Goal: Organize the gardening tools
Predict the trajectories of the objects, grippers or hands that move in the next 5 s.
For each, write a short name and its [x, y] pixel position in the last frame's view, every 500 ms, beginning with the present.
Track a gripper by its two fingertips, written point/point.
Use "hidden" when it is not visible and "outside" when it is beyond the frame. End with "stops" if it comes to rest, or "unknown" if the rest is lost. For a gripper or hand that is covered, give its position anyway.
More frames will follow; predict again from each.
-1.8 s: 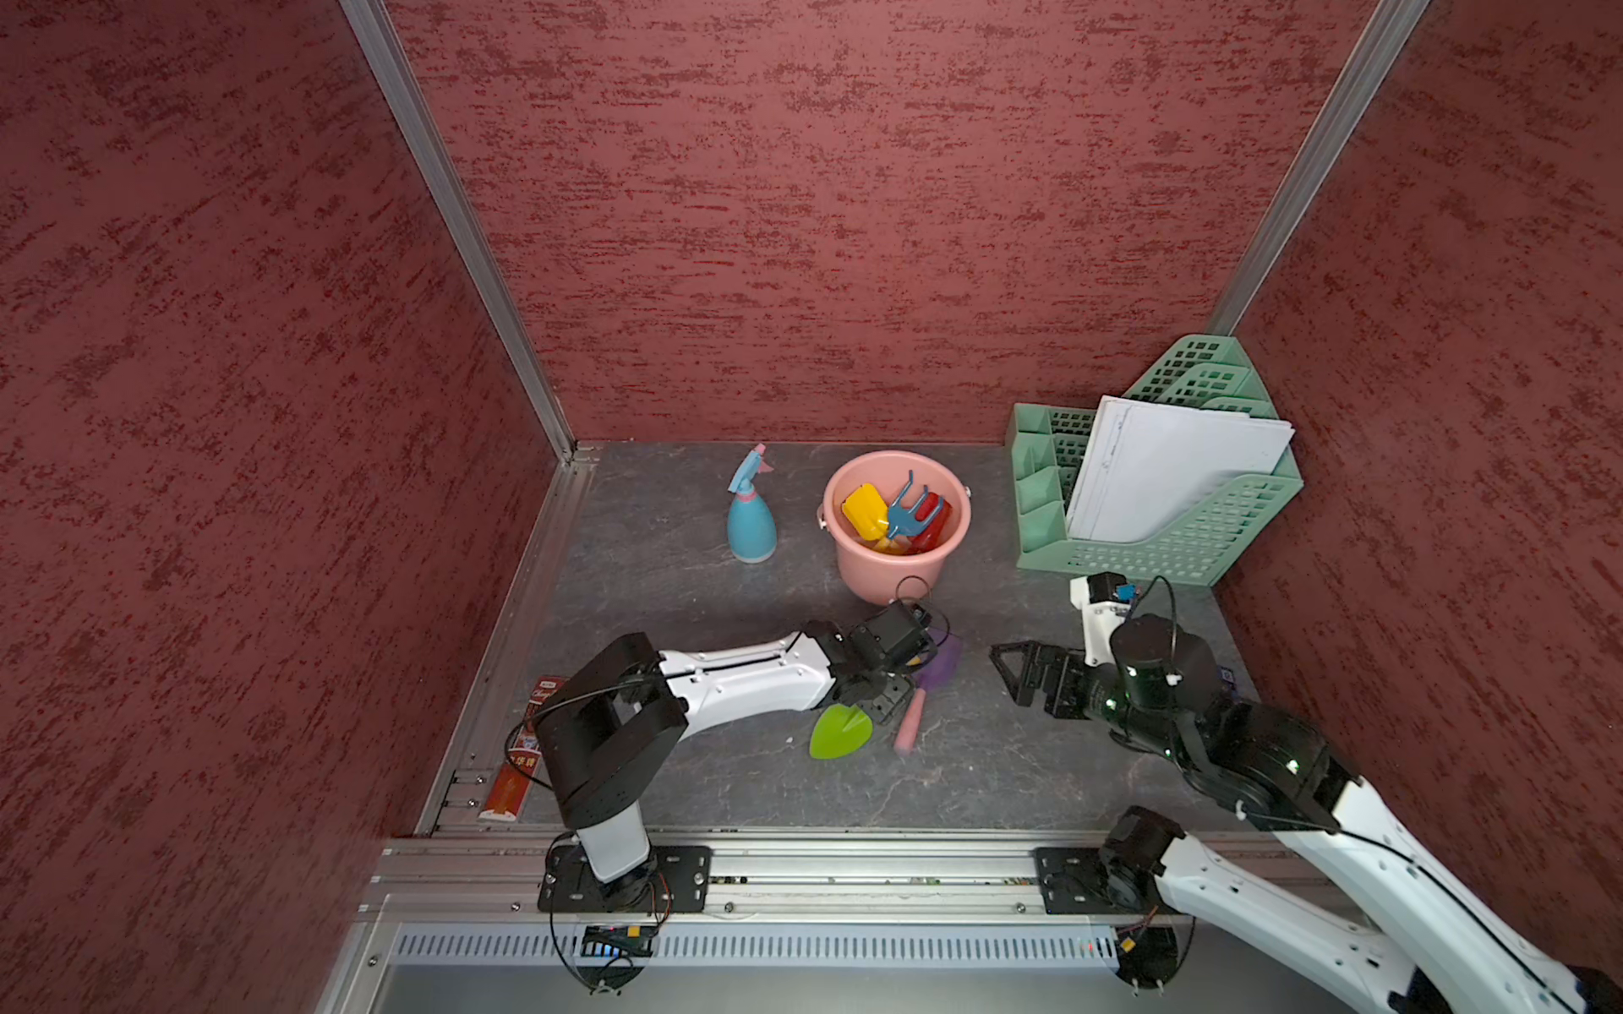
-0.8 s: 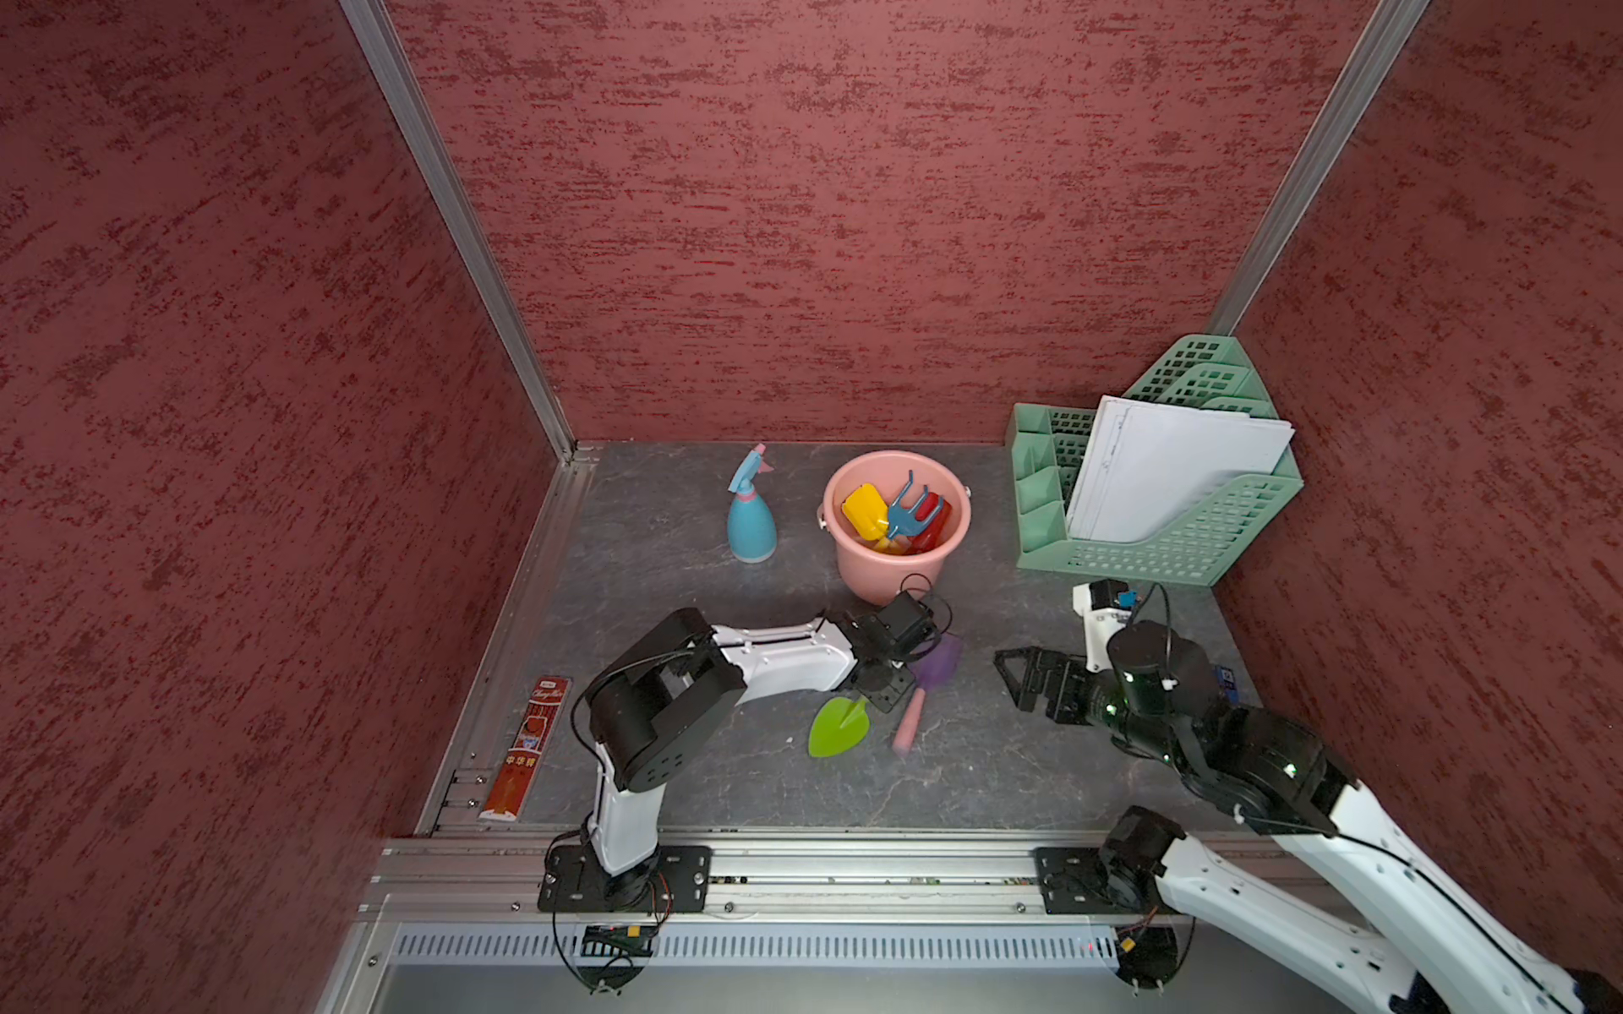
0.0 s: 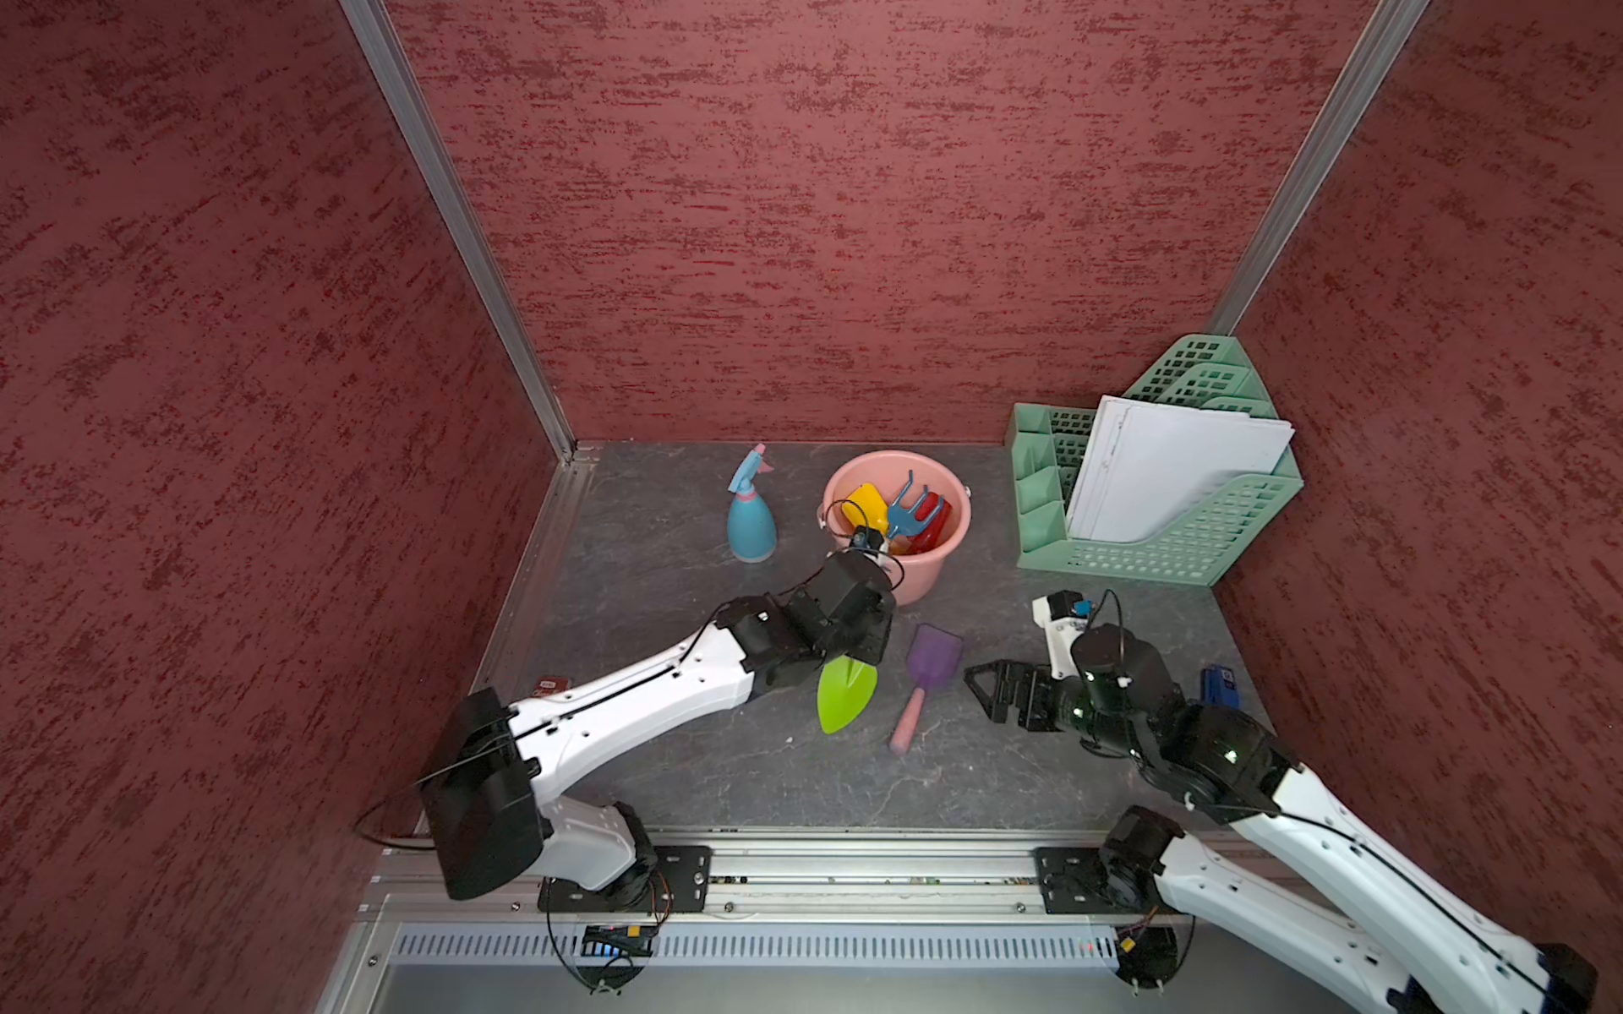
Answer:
green trowel with yellow handle: [849, 672] [860, 616] [867, 609] [872, 603] [877, 601] [895, 601] [913, 623] [931, 652] [933, 665] [931, 666] [904, 632]
robot's left gripper: [866, 610]/[881, 615] [834, 567]/[848, 559] [840, 575]/[850, 562] [845, 576]/[855, 563] [847, 572]/[857, 560] [817, 580]/[867, 538] [789, 579]/[856, 633] [825, 609]/[854, 688] [868, 632]/[882, 694] [888, 636]/[895, 671] [888, 644]/[891, 664]
robot's right gripper: [966, 676]/[1021, 678] [927, 646]/[971, 635] [894, 630]/[936, 611] [891, 626]/[918, 613] [897, 618]/[901, 616] [915, 615]/[919, 613] [945, 619]/[950, 616] [959, 665]/[963, 661] [956, 672]/[960, 668] [949, 670]/[953, 666] [935, 674]/[967, 643]

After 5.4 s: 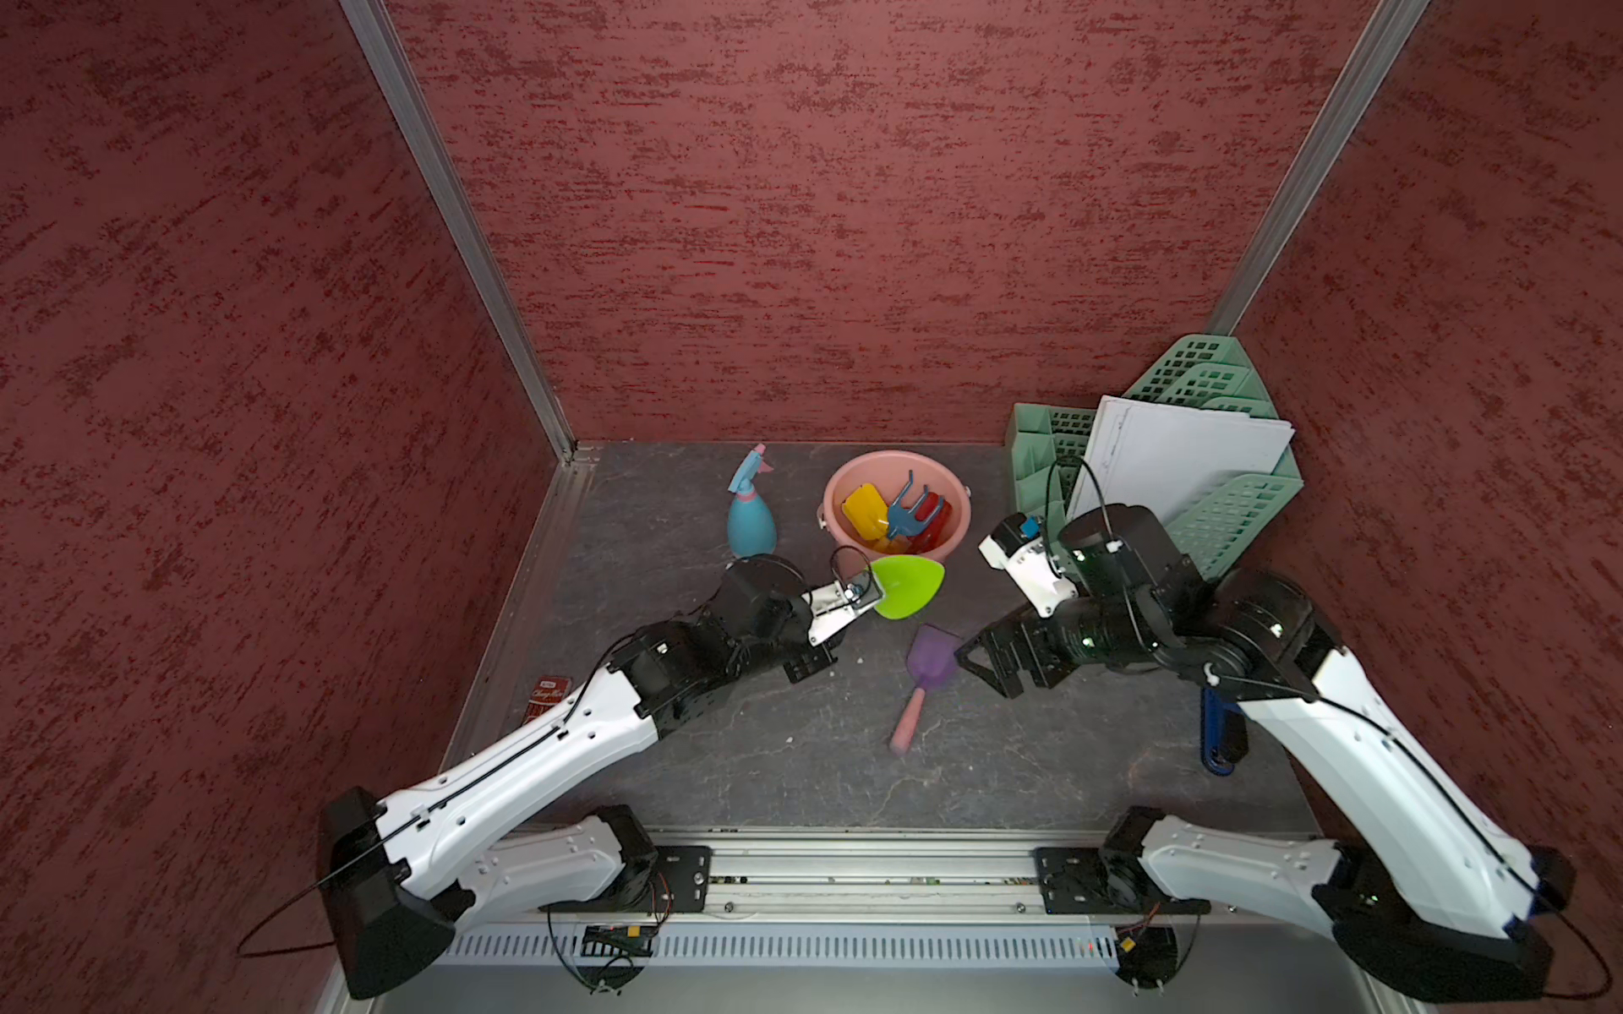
green trowel with yellow handle: [877, 598] [916, 464] [913, 447] [913, 499] [913, 532] stops
purple shovel with pink handle: [921, 687] [921, 687] [921, 687] [921, 687] [921, 687] [921, 687] [921, 687] [921, 687] [930, 684] [953, 661] [971, 540]
robot's left gripper: [842, 602]/[850, 619] [900, 486]/[911, 496] [909, 469]/[921, 476] [886, 456]/[928, 478] [867, 468]/[921, 495] [810, 573]/[873, 601] [765, 614]/[831, 634] [749, 631]/[816, 650] [750, 635]/[817, 655] [745, 637]/[813, 657] [755, 618]/[821, 632]
robot's right gripper: [959, 657]/[1015, 621] [959, 648]/[1017, 625] [961, 648]/[1020, 631] [940, 649]/[998, 644] [930, 662]/[988, 671] [901, 704]/[966, 715] [889, 707]/[938, 718] [889, 702]/[923, 711] [903, 710]/[918, 715] [946, 689]/[960, 696] [957, 566]/[974, 570]

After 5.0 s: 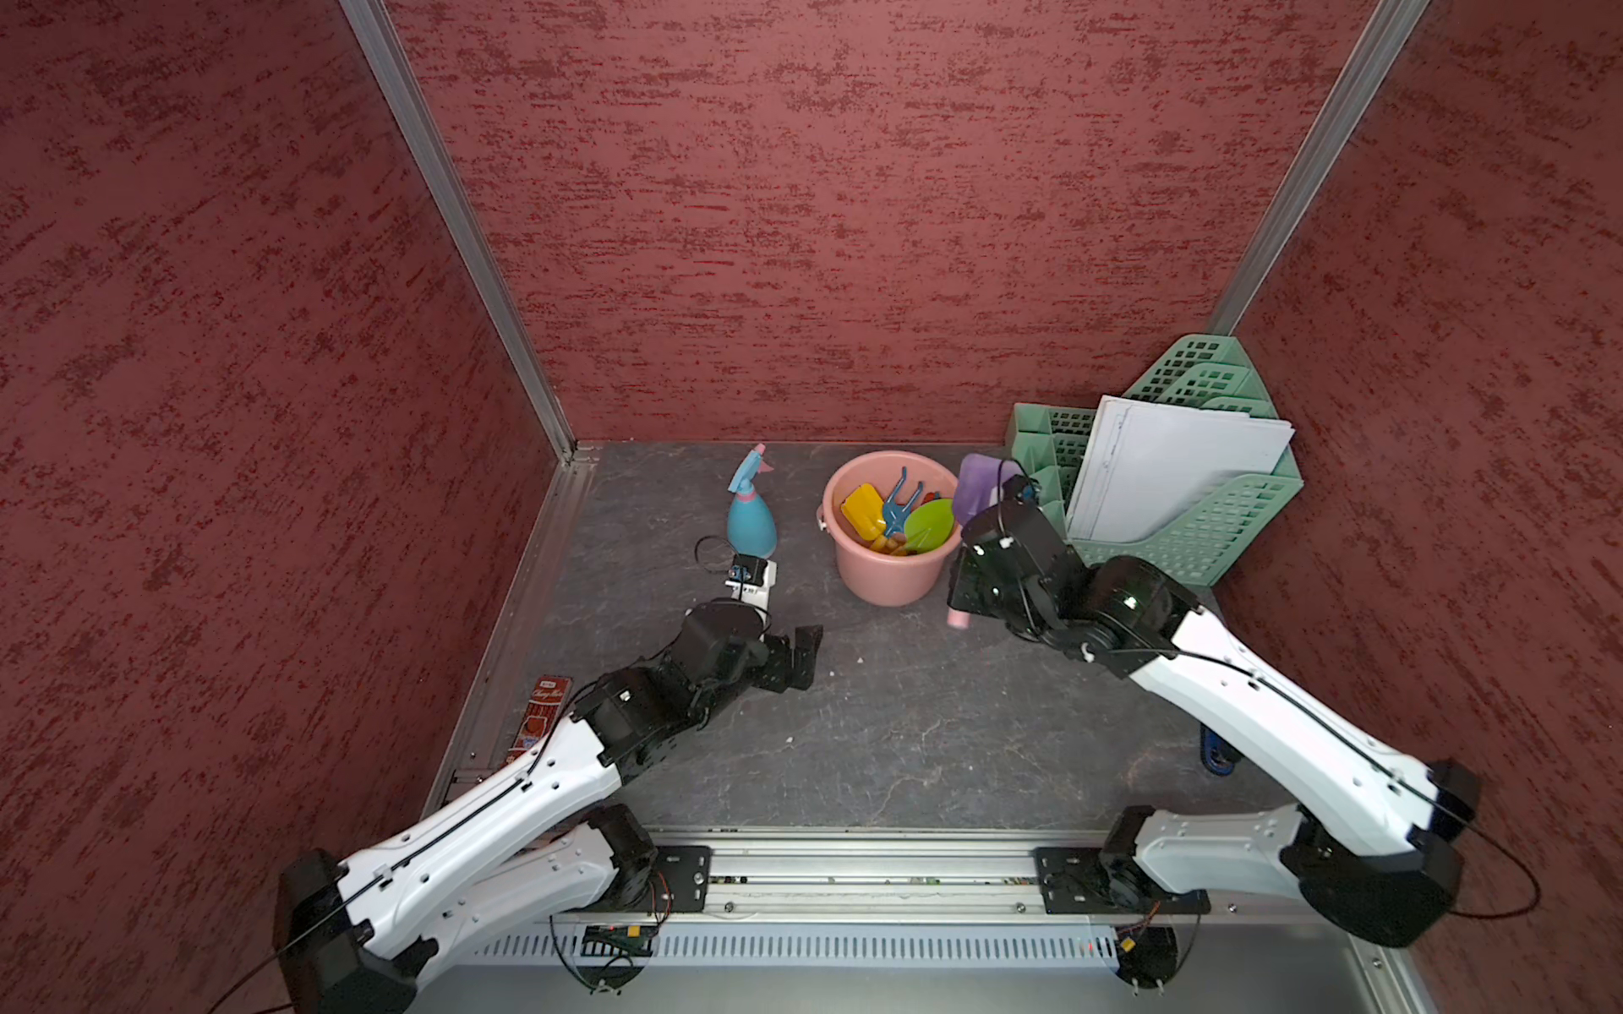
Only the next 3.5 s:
purple shovel with pink handle: [971, 540] [917, 484] [895, 468] [897, 504] stops
robot's left gripper: [755, 618]/[821, 632] [788, 606]/[848, 621] [787, 602]/[847, 614] [766, 589]/[826, 596] [701, 579]/[765, 581] [659, 582]/[719, 576] [637, 572]/[699, 567] [631, 569]/[690, 563]
robot's right gripper: [956, 566]/[974, 569] [892, 493]/[907, 492] [890, 481]/[905, 481] [878, 505]/[936, 505] [948, 536]/[1013, 530] [1025, 575]/[1094, 575] [1021, 567]/[1084, 566] [1039, 572]/[1101, 578]

